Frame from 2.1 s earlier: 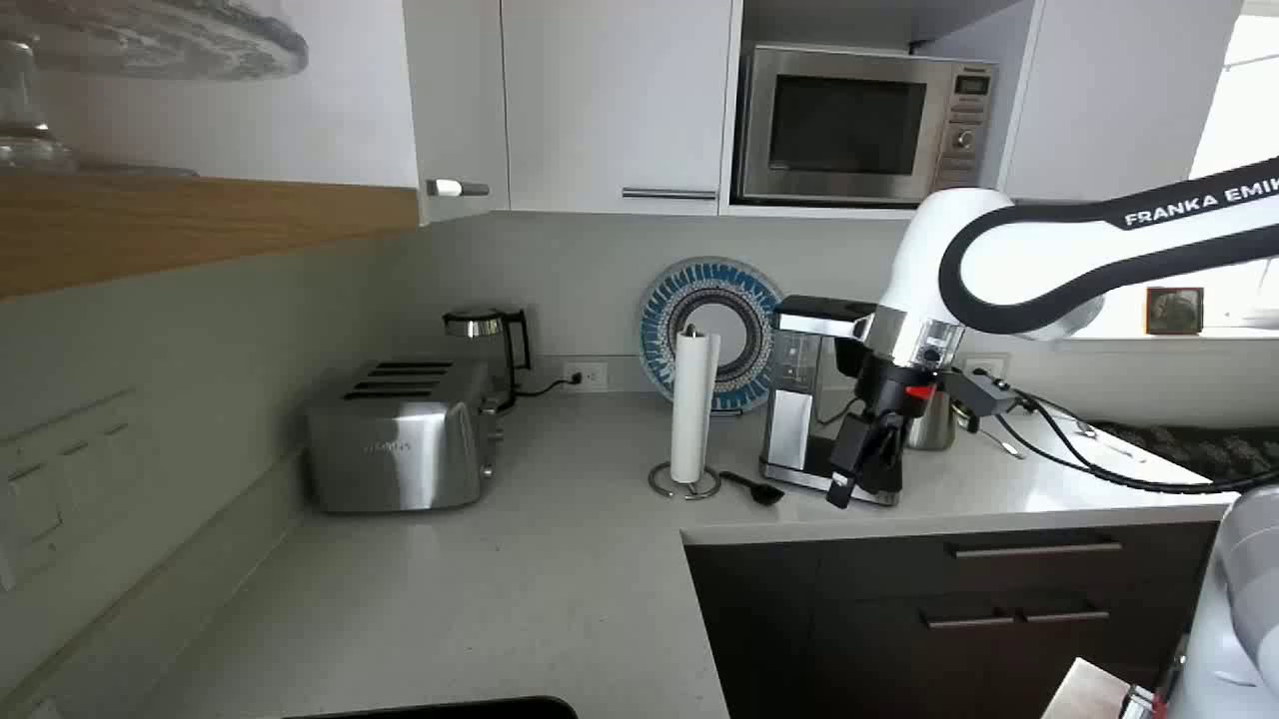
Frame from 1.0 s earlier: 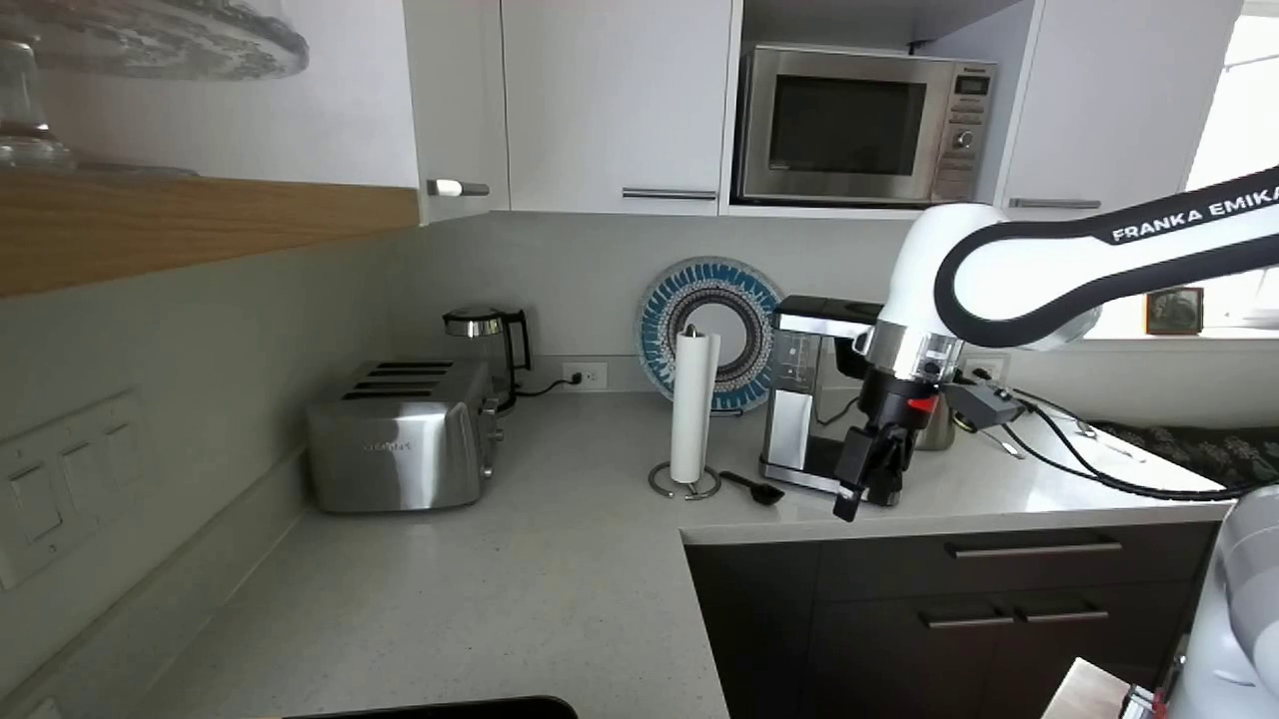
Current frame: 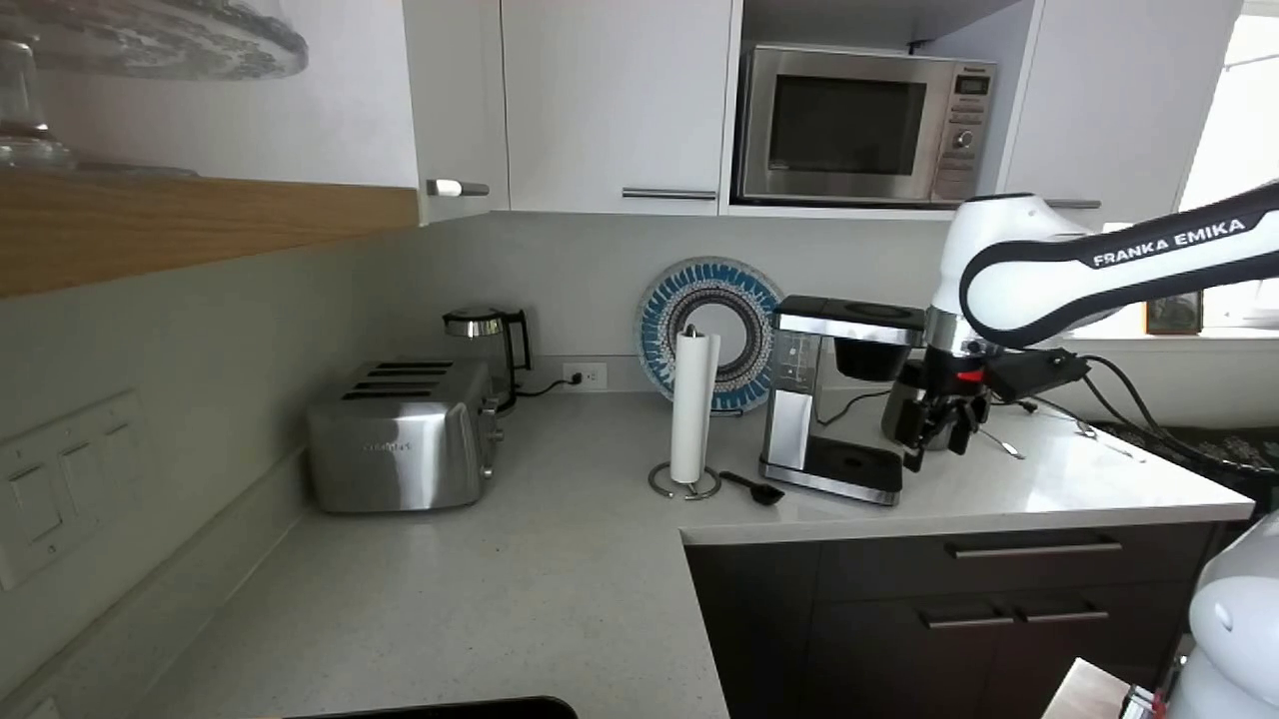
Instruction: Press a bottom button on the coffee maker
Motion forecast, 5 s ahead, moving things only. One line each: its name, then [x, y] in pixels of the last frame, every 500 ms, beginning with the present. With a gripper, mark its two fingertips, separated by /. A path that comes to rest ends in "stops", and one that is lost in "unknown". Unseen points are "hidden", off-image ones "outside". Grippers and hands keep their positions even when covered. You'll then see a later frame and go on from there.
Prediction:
gripper: [954, 452]/[913, 469] [991, 480]/[946, 470] [984, 488]/[947, 455] [983, 486]/[949, 450] [989, 485]/[958, 446] [992, 487]/[969, 444] [968, 504]/[946, 463] [958, 502]/[940, 460] [949, 501]/[934, 463] [938, 498]/[932, 484] [928, 497]/[928, 496]

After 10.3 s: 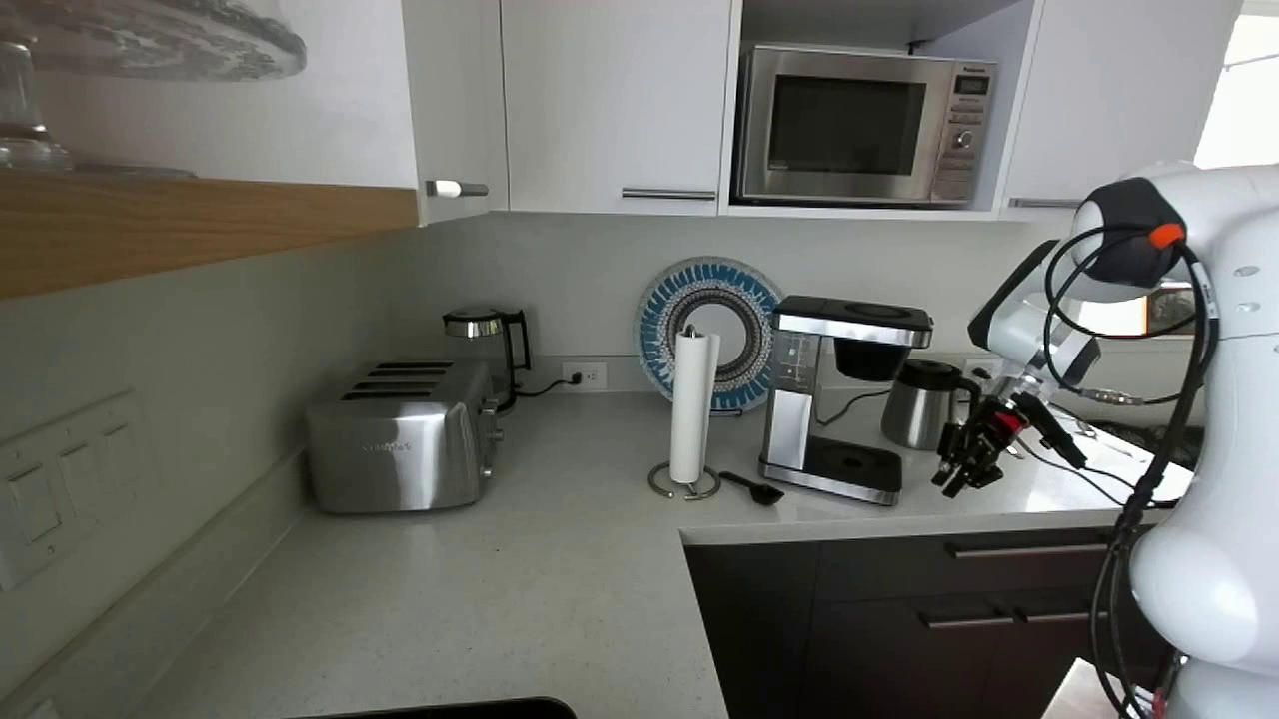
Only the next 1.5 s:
gripper: [951, 497]/[941, 487] [983, 495]/[956, 480] [988, 488]/[964, 496] [938, 452]/[917, 474]

